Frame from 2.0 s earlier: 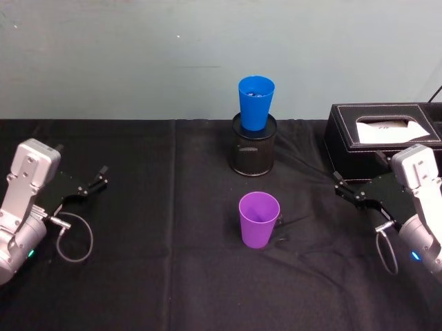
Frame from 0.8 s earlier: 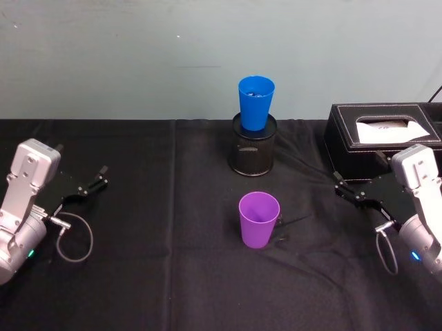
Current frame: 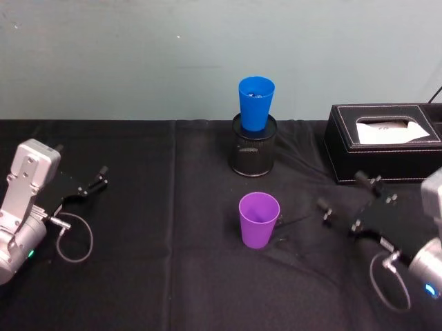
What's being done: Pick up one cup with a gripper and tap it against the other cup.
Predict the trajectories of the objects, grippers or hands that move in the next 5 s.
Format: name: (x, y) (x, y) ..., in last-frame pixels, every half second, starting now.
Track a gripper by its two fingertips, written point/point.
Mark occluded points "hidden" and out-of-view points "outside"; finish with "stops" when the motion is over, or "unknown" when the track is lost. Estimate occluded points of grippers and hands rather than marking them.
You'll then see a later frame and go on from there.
purple plastic cup: (258, 219) (258, 219) (258, 219) (258, 219) (258, 219) (259, 217) (261, 207) (263, 186) (266, 165) (267, 158) (267, 158)
robot's right gripper: (319, 203)/(355, 177) (278, 254)/(306, 219) (258, 239)/(286, 208) (245, 228)/(273, 200) (238, 223)/(266, 195) (240, 219)/(263, 197) (247, 200)/(268, 179) (248, 168)/(271, 147) (247, 155)/(270, 134) stops

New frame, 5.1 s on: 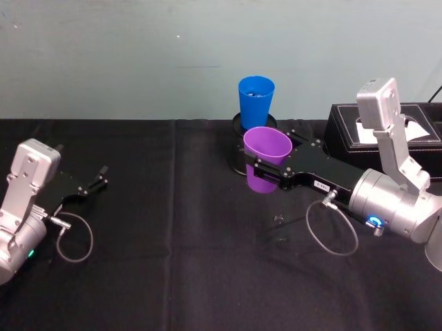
purple plastic cup: (267, 158) (267, 158) (267, 158) (267, 158) (265, 159) (264, 160) (263, 158) (264, 141) (264, 128) (263, 118) (262, 108)
robot's right gripper: (247, 155)/(270, 134) (247, 155)/(270, 134) (247, 155)/(270, 134) (247, 155)/(270, 134) (247, 155)/(270, 134) (247, 155)/(270, 134) (245, 155)/(269, 137) (246, 133)/(270, 118) (247, 122)/(271, 108) (245, 110)/(269, 96) (246, 101)/(270, 88)

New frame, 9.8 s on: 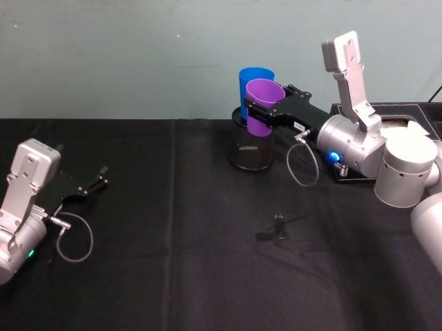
purple plastic cup: (264, 106) (264, 106) (264, 106) (264, 106) (264, 106) (264, 106) (263, 103) (259, 107) (259, 128) (261, 162) (262, 193)
robot's right gripper: (247, 101)/(271, 88) (247, 101)/(271, 88) (247, 101)/(271, 88) (247, 101)/(271, 88) (247, 101)/(271, 88) (247, 101)/(271, 88) (247, 99)/(271, 86) (241, 101)/(265, 86) (241, 124)/(265, 106) (242, 163)/(265, 141) (244, 194)/(265, 172)

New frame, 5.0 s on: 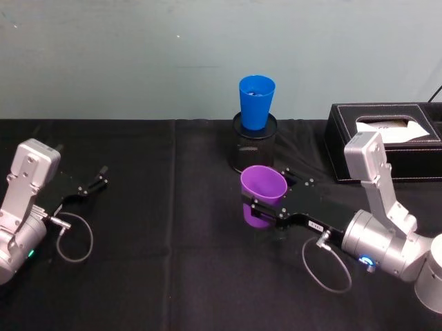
purple plastic cup: (262, 195) (264, 202) (262, 209) (261, 213) (260, 214) stops
robot's right gripper: (244, 195)/(266, 173) (246, 204)/(268, 182) (245, 208)/(268, 187) (243, 215)/(265, 194) (244, 213)/(266, 193) (243, 214)/(266, 194) (243, 213)/(265, 193) (240, 217)/(269, 190) (240, 217)/(270, 190) (242, 203)/(273, 176) (277, 163)/(316, 143)

